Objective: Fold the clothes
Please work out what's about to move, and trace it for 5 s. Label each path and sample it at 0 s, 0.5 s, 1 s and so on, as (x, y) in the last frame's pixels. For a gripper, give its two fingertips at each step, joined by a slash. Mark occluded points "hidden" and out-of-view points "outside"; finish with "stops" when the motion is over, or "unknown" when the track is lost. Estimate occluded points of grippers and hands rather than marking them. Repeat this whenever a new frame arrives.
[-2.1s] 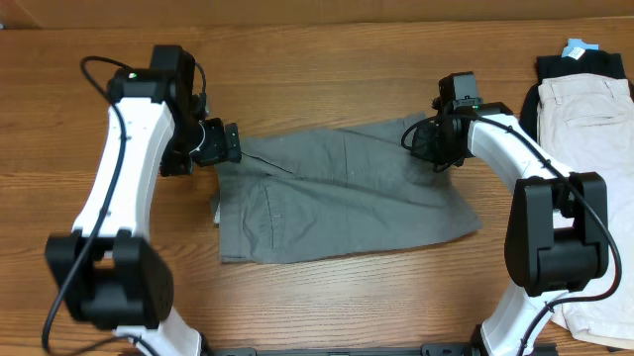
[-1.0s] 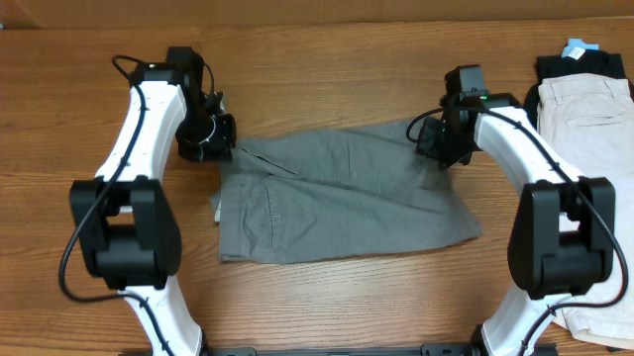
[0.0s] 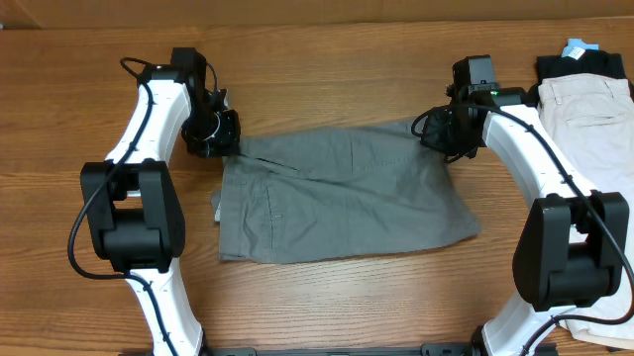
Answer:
grey shorts: (337, 194) (334, 187) (323, 158) (308, 163) (296, 173) (325, 87) (332, 54) (319, 126) (329, 138) (340, 151) (347, 197)
robot's left gripper: (237, 152)/(238, 151) (231, 144)/(231, 144) (187, 125)/(187, 125) (120, 145)/(120, 145) (85, 154)/(85, 154) outside outside (199, 88)/(199, 88) (210, 92)/(210, 92) (213, 179)/(213, 179) (206, 243)/(206, 242)
robot's right gripper: (432, 143)/(432, 143) (434, 139)/(434, 139) (471, 105)/(471, 105) (538, 112)/(538, 113) (579, 118)/(579, 118) outside outside (474, 94)/(474, 94) (510, 113)/(510, 114) (514, 145)/(514, 146) (529, 182)/(529, 182)

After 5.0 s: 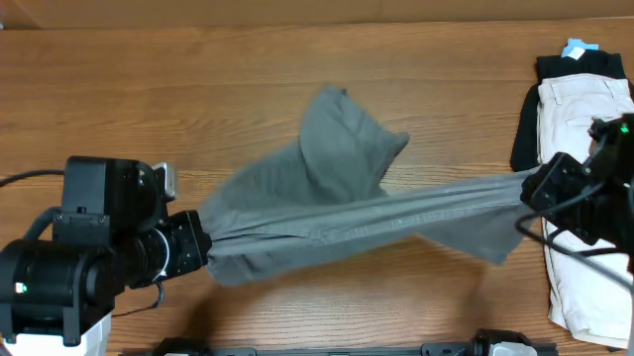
grey shorts: (347, 197) (357, 198) (342, 199) (328, 201) (324, 202) (322, 201) (322, 201) (322, 201) (322, 201) (320, 198) (317, 195)
robot's left gripper: (206, 243)/(206, 242) (204, 241)/(204, 241) (214, 239)/(215, 239) (209, 244)/(209, 244) (204, 249)/(205, 247) (182, 249)/(197, 238) (179, 241)/(190, 234) (236, 243)/(236, 243) (251, 249)/(251, 249) (240, 248)/(240, 248) (201, 176)/(202, 176)
robot's right gripper: (529, 182)/(529, 182) (504, 127)/(505, 128) (453, 78)/(453, 78) (416, 71)/(416, 71) (393, 77)/(393, 77) (385, 56)/(409, 62) (397, 53)/(437, 64) (410, 109)/(410, 109) (398, 124)/(400, 124) (405, 142)/(405, 142) (433, 166)/(433, 166)

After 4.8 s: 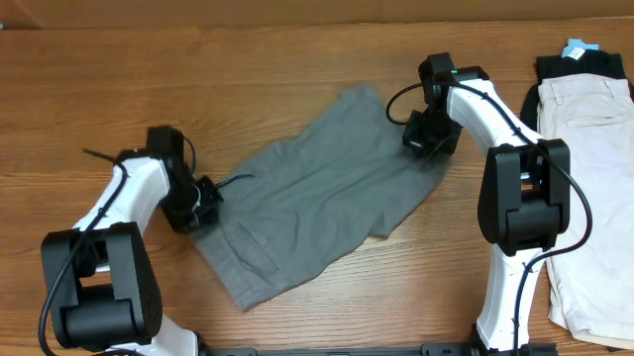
grey shorts: (317, 195) (318, 195) (319, 196) (320, 194) (322, 192) (309, 188) (292, 184) (279, 181) stops
robot's left gripper: (214, 220)/(215, 219) (188, 136)/(191, 134) (248, 205)/(253, 203) (260, 245)/(260, 245) (250, 244)/(250, 244) (203, 202)/(207, 198) (157, 168)/(162, 164) (207, 177)/(210, 175) (212, 191)/(212, 191) (214, 182)/(220, 179) (201, 174)/(211, 171)
robot's right gripper: (421, 155)/(421, 155) (452, 152)/(452, 153) (391, 95)/(424, 101) (386, 111)/(386, 111) (382, 147)/(382, 147) (410, 168)/(410, 168) (387, 138)/(389, 139) (352, 132)/(360, 133) (366, 149)/(366, 149) (406, 149)/(406, 149) (413, 150)/(413, 150)

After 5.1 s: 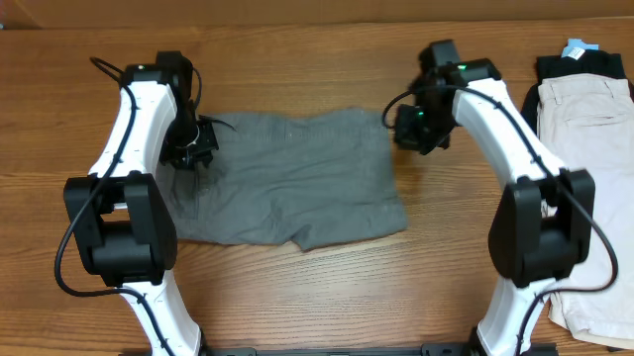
grey shorts: (284, 179) (284, 179) (288, 176) (297, 169) (302, 167) (302, 169) (299, 171) (293, 175) (290, 177) (289, 178) (281, 185)
robot's left gripper: (197, 169)/(206, 165) (202, 203)/(210, 201) (206, 215)/(218, 210) (216, 197)/(233, 189) (209, 198)/(220, 194) (205, 181)/(225, 175) (209, 205)/(221, 202) (200, 211)/(208, 208) (199, 212)/(207, 208) (201, 211)/(207, 208) (191, 222)/(191, 222)
robot's right gripper: (398, 148)/(398, 148) (351, 181)/(353, 180) (360, 189)/(360, 189) (378, 186)/(378, 186) (415, 186)/(415, 186) (387, 181)/(387, 181) (389, 206)/(389, 206) (403, 211)/(403, 211) (404, 199)/(404, 199) (378, 230)/(378, 230) (406, 229)/(406, 229)

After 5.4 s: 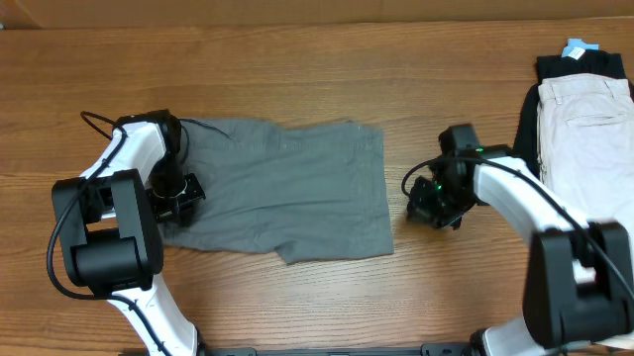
grey shorts: (274, 190) (274, 190) (274, 190) (277, 192) (297, 193) (297, 193) (297, 193) (297, 193) (303, 194) (272, 193) (238, 184)
robot's left gripper: (185, 225)/(185, 225) (186, 224)/(186, 224) (186, 224)/(187, 224) (173, 236)/(173, 235) (152, 214)/(163, 207) (151, 210)/(193, 184) (156, 218)/(192, 191) (164, 201)/(195, 177) (192, 196)/(193, 196) (159, 196)/(159, 196) (132, 142)/(132, 142)
robot's right gripper: (409, 215)/(409, 215) (356, 236)/(356, 236) (359, 250)/(359, 250) (386, 242)/(386, 242) (420, 221)/(429, 225) (409, 176)/(454, 195) (431, 175)/(475, 197) stops

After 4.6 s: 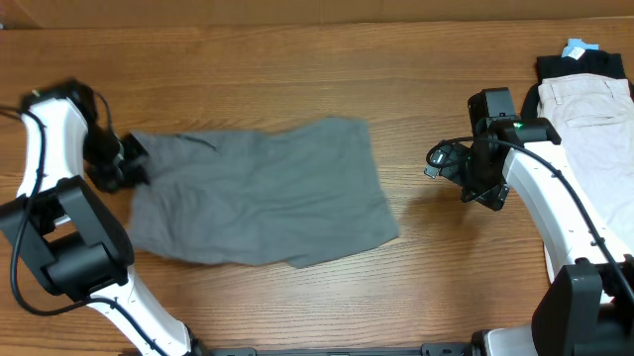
grey shorts: (263, 193) (232, 182) (262, 183) (279, 184) (280, 184) (279, 184) (283, 183) (295, 177) (293, 174) stops
robot's left gripper: (144, 182)/(144, 181) (146, 138)/(146, 138) (225, 120)/(225, 120) (276, 136)/(276, 136) (288, 144)/(305, 139) (276, 135)/(278, 134) (300, 131)/(300, 131) (323, 134)/(324, 134) (304, 116)/(347, 106) (320, 176)/(323, 176) (338, 215)/(338, 215)

